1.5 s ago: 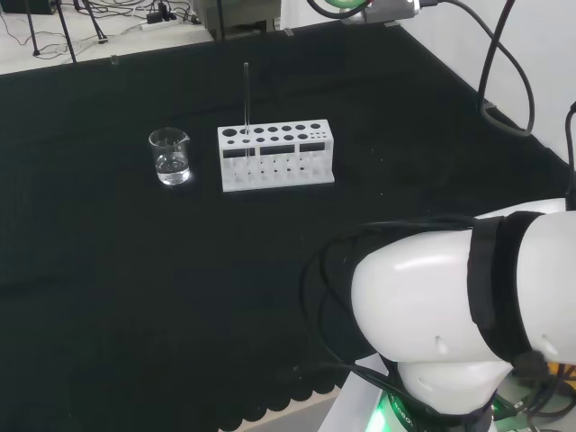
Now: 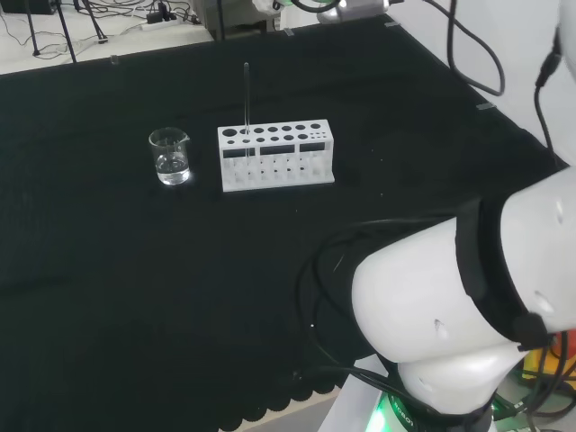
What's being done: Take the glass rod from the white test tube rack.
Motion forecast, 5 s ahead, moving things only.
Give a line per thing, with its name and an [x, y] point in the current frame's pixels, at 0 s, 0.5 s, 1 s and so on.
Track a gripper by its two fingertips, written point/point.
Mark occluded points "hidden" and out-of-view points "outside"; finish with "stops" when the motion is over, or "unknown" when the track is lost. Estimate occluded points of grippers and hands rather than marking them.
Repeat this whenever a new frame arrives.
robot gripper: outside outside outside outside [235, 19]/[230, 0] [236, 33]/[230, 7] [236, 48]/[230, 14] [237, 62]/[231, 24] [240, 74]/[238, 44] [242, 76]/[241, 51] [243, 81]/[241, 65]

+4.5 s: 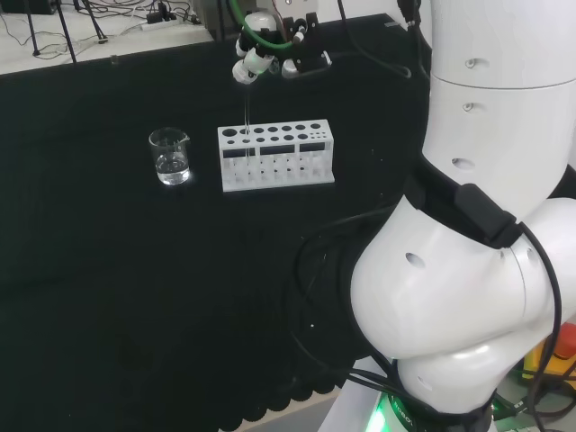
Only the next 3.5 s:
clear glass rod: [248, 115] [248, 115] [246, 115] [245, 115] [246, 114] [246, 106] [242, 86] [242, 69]
robot gripper: [242, 76]/[241, 51] [243, 81]/[241, 65] [245, 82]/[243, 73] [243, 85]/[241, 79] [242, 85]/[241, 79] [243, 74]/[242, 68] [241, 49]/[240, 43] [241, 28]/[239, 22]

